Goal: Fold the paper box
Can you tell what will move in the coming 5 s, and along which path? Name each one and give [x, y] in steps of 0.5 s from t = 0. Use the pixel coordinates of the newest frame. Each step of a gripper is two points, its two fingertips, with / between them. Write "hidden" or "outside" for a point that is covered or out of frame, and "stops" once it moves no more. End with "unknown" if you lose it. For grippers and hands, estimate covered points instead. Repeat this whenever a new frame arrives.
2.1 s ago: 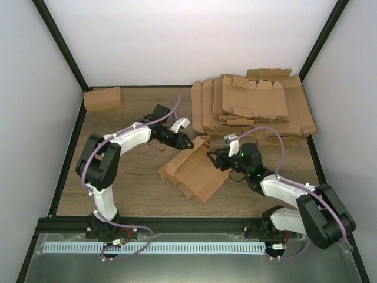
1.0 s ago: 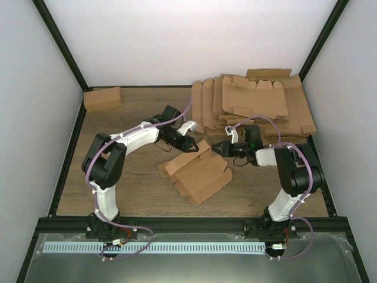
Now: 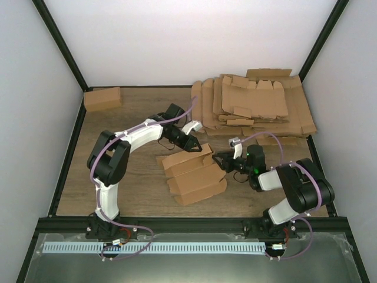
brown cardboard box blank: [193, 175] [196, 176] [198, 174] [200, 172] stops
robot's left gripper: [196, 148]/[200, 150] [198, 147]/[202, 150] [200, 147]/[204, 150] [193, 142]/[206, 151] [174, 145]/[191, 152] [179, 142]/[195, 150] [188, 140]/[202, 150] [191, 142]/[205, 154] [189, 140]/[204, 151] [189, 140]/[204, 150] [158, 136]/[174, 139]
robot's right gripper: [213, 156]/[217, 154] [205, 156]/[211, 152] [207, 152]/[208, 152] [217, 150]/[218, 150] [218, 154]/[223, 153] [218, 147]/[239, 145] [242, 124]/[265, 127] [257, 104]/[279, 109] [263, 94]/[285, 99] [260, 95]/[282, 98] [233, 114]/[254, 112]

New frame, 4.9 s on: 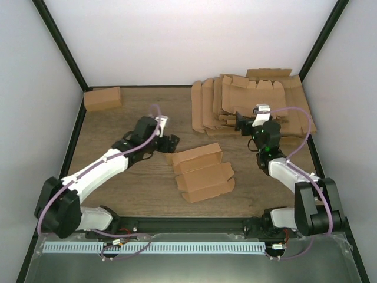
robot's left gripper: [163, 136]/[180, 140] [153, 152]/[163, 150] [159, 159]/[166, 158] [160, 169]/[165, 166] [166, 164]/[172, 156] [172, 168]/[177, 162] [178, 166]/[182, 161] [181, 164]/[183, 162] [184, 161]/[186, 160] [182, 159]/[185, 157] [167, 152]/[174, 151]
robot's right gripper: [236, 113]/[258, 111] [211, 133]/[227, 124] [211, 149]/[226, 141] [209, 145]/[224, 142] [207, 148]/[222, 145] [207, 148]/[221, 146] [207, 151]/[219, 150] [207, 152]/[219, 150] [211, 152]/[224, 152] [216, 153]/[229, 154] [215, 152]/[229, 152]

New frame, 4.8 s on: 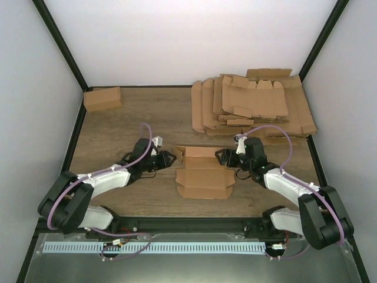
brown cardboard box blank: [204, 173] [204, 173] [204, 173] [204, 173] [204, 172] [204, 172] [204, 172] [204, 172] [204, 172] [203, 171] [191, 149]
robot's left gripper: [171, 159]/[176, 157] [168, 145]/[179, 146] [171, 148]/[179, 148] [173, 148]/[175, 148] [173, 156]/[174, 157] [173, 159]/[181, 160] [166, 155]/[178, 154] [167, 183]/[178, 182] [176, 180]/[181, 179] [180, 177]/[180, 177] [171, 149]/[171, 149]
robot's right gripper: [216, 153]/[229, 154] [215, 151]/[228, 150] [215, 151]/[228, 151] [214, 151]/[228, 150] [214, 152]/[227, 151] [214, 152]/[228, 150] [209, 145]/[225, 137] [194, 146]/[208, 131] [196, 149]/[210, 134] [196, 147]/[212, 134] [203, 139]/[219, 128]

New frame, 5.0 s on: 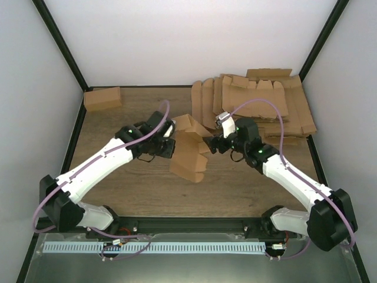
robot's left gripper: [170, 149]/[170, 149] [166, 141]/[166, 141] [171, 143]/[172, 143] [171, 140]/[171, 140] [174, 138]/[174, 138] stops
robot's right gripper: [203, 138]/[219, 127] [202, 137]/[217, 126] [204, 140]/[216, 129] [204, 140]/[216, 129] [206, 135]/[218, 127] [203, 134]/[213, 126] [201, 144]/[212, 133] [203, 131]/[216, 120] [208, 135]/[220, 125] [208, 136]/[218, 129] [204, 132]/[210, 125]

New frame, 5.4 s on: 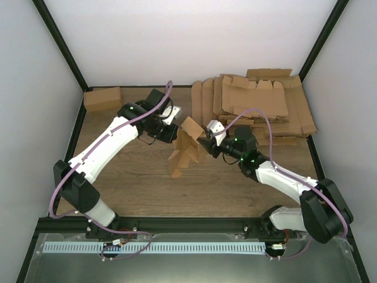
brown cardboard box blank: [187, 146] [185, 147] [185, 147] [185, 147] [185, 147] [185, 149] [184, 150] stops
robot's right gripper: [197, 139]/[203, 130] [191, 143]/[198, 133] [193, 140]/[201, 129] [190, 139]/[197, 128] [190, 139]/[197, 128] [189, 147]/[195, 135] [189, 151]/[197, 137] [190, 150]/[199, 135] [191, 155]/[200, 140] [193, 136]/[206, 119] [183, 141]/[195, 125]

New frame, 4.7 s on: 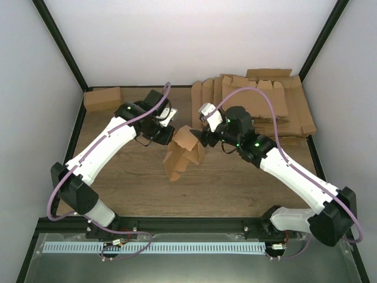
brown cardboard box blank: [183, 152] [182, 153] [182, 153] [183, 153] [185, 154] [188, 154] [188, 157] [188, 160] [188, 162] [189, 159] [189, 158]
robot's left gripper: [169, 140]/[169, 140] [169, 140]/[169, 140] [169, 140]/[169, 140] [170, 140]/[170, 140] [167, 130]/[172, 132] [151, 107]/[165, 110] [166, 144]/[180, 149] [176, 153]/[187, 158] [169, 151]/[169, 151] [171, 148]/[171, 148] [173, 145]/[173, 145]
robot's right gripper: [190, 131]/[203, 115] [186, 145]/[197, 129] [188, 141]/[197, 127] [186, 139]/[192, 127] [187, 133]/[190, 127] [200, 138]/[203, 136] [204, 160]/[208, 157] [203, 159]/[207, 157] [203, 159]/[208, 156] [203, 157]/[208, 153] [202, 160]/[205, 156]

